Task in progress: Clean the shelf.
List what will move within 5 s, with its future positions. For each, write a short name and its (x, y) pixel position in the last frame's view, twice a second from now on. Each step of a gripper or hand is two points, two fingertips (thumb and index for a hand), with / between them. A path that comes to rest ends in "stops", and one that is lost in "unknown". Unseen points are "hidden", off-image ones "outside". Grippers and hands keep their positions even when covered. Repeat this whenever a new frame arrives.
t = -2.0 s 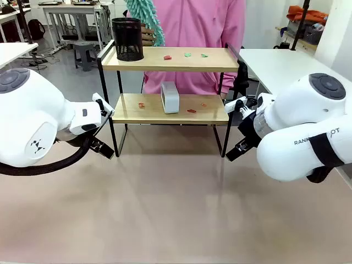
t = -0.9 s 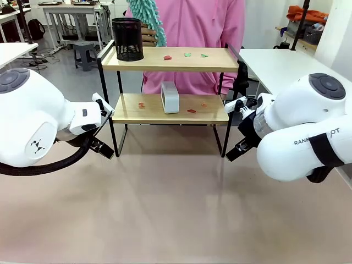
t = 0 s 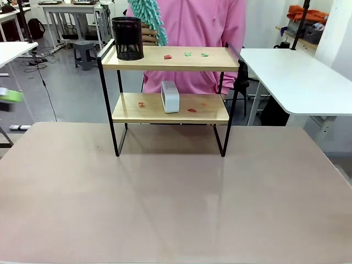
turquoise microfiber duster: (144, 8) (129, 10) (83, 24) (69, 73) (68, 73) (65, 73) (61, 71) stops
hand on the left: (146, 24)/(157, 32) (137, 28)/(145, 37) (114, 38)/(113, 48) (96, 57)/(100, 77) (95, 57)/(100, 78) (93, 56)/(98, 77) (91, 55)/(97, 76) stops
robot's left gripper: (31, 104)/(25, 111) outside outside outside outside (20, 57)/(16, 86) (28, 51)/(31, 84) (37, 61)/(39, 93) (42, 61)/(44, 93) (45, 71)/(46, 81) (47, 73)/(47, 77)

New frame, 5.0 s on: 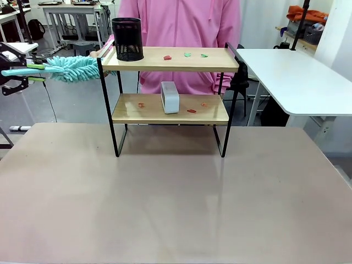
turquoise microfiber duster: (59, 70) (62, 73) (49, 67) (18, 78) (9, 96) (8, 99) (8, 98) (11, 85) (16, 54) (22, 23) (42, 17)
black mesh pen holder: (128, 40) (128, 40) (128, 40) (128, 40) (128, 40) (142, 30) (160, 19) (172, 13) (174, 16) (177, 18) (181, 18)
hand on the left: (90, 54)/(96, 76) (91, 59)/(96, 85) (114, 99)/(111, 113) (120, 109)/(117, 120) (124, 107)/(121, 118) (144, 75)/(136, 81) (168, 35)/(153, 37) (183, 11)/(166, 10) (183, 11)/(170, 10) (183, 11)/(175, 11) (186, 10)/(181, 9)
hand on the right: outside outside (202, 109)/(205, 119) outside outside outside outside (226, 118)/(229, 128) (224, 117)/(227, 126) stops
robot's left gripper: (47, 73)/(47, 77) (47, 72)/(47, 76) (36, 68)/(37, 72) outside outside outside outside outside outside outside outside

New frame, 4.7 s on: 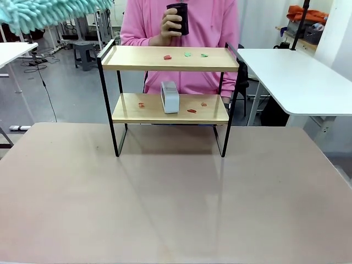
turquoise microfiber duster: (25, 11) (54, 21) (83, 32) (112, 42) (130, 43) (146, 47) (162, 52) (167, 63) (171, 74) (122, 53) (73, 32)
black mesh pen holder: (178, 19) (184, 17) (190, 15) (196, 13) (204, 12) (209, 13) (211, 14) stops
red paper scrap: (167, 57) (167, 57) (167, 57) (167, 57) (167, 57) (175, 58) (189, 60) (191, 85) (190, 117) stops
green paper scrap: (188, 54) (188, 54) (188, 54) (188, 54) (188, 54) (191, 55) (197, 56) (204, 76) (211, 102) (201, 122) (192, 142)
hand on the left: (183, 11)/(177, 11) (188, 9)/(184, 8) (194, 7)/(190, 6) (200, 5)/(196, 3) (209, 5)/(205, 3) (214, 5)/(210, 3) (216, 6)/(212, 4) stops
hand on the right: (221, 116)/(223, 124) (223, 117)/(225, 126) (224, 118)/(227, 128) (226, 120)/(229, 130) (230, 122)/(233, 132) stops
robot's left gripper: outside outside (67, 42)/(63, 44) (102, 59)/(98, 61) (120, 53)/(116, 54) (136, 68)/(132, 69) (153, 71)/(149, 72) (156, 76)/(152, 77) (143, 92)/(140, 93) (105, 90)/(104, 92) (72, 69)/(72, 72)

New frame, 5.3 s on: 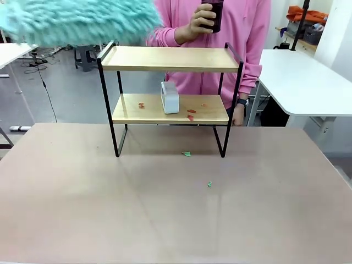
turquoise microfiber duster: (44, 19) (5, 58) (7, 95) (5, 89) (6, 87) (6, 84) (7, 82) (8, 53) (10, 54) (11, 56) (11, 66)
black mesh pen holder: (211, 15) (197, 9) (140, 30) (136, 37) stops
white rectangular holder: (170, 97) (170, 97) (170, 97) (170, 97) (175, 68) (180, 39) (185, 10) (178, 10) (181, 11) (184, 11) (196, 9)
hand on the left: (217, 8)/(212, 7) (205, 2)/(196, 1) (156, 23)/(124, 13) (151, 23)/(129, 12) (159, 20)/(150, 12) (167, 18)/(170, 13) (175, 15)/(191, 13) (170, 18)/(186, 10) (173, 18)/(189, 11) (175, 19)/(191, 11) (188, 15)/(204, 9)
hand on the right: (232, 123)/(234, 133) (232, 122)/(234, 132) (230, 121)/(233, 131) (230, 122)/(233, 131) (227, 119)/(229, 129) (223, 116)/(226, 126) (220, 114)/(222, 123) (221, 115)/(224, 124) (222, 116)/(224, 125) (223, 117)/(225, 125) (227, 119)/(230, 129)

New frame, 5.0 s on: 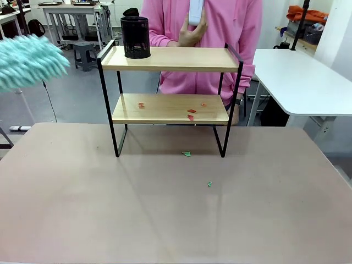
turquoise microfiber duster: (11, 66) (30, 132) (65, 135) (92, 136) (91, 127) (106, 119) (117, 109) (121, 104) (119, 102) (122, 113) (136, 114)
white rectangular holder: (196, 9) (202, 7) (204, 7) stops
hand on the left: (188, 15)/(204, 9) (194, 11)/(210, 5) (195, 11)/(212, 6) (197, 11)/(214, 7) stops
hand on the right: (227, 119)/(230, 129) (230, 122)/(233, 132) stops
robot's left gripper: outside outside (15, 167)/(15, 170) (66, 160)/(64, 161) (62, 152)/(60, 154) (87, 141)/(85, 143) (102, 129)/(100, 130) (109, 128)/(106, 129) (111, 125)/(108, 126) (113, 138)/(110, 138) (124, 140)/(120, 140)

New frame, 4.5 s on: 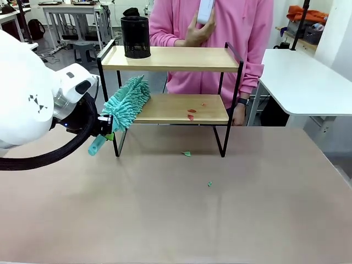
turquoise microfiber duster: (122, 113) (136, 114) (151, 116) (165, 118) (173, 117) (181, 122) (160, 124) (131, 126) (97, 114) (59, 92) (21, 69)
red paper scrap: (190, 117) (190, 117) (190, 117) (190, 117) (196, 119) hidden hidden (187, 162) stops
red paper scrap: (191, 111) (193, 111) (195, 112) (196, 112) (202, 114) (214, 124) (218, 142) (219, 162) (220, 170) stops
robot's left gripper: (113, 138)/(110, 138) (124, 140)/(120, 140) (138, 142)/(134, 142) (154, 141)/(150, 141) (161, 141)/(158, 141) (165, 142)/(161, 142) (143, 146)/(140, 145) (98, 142)/(95, 141) (76, 146)/(74, 146) outside outside

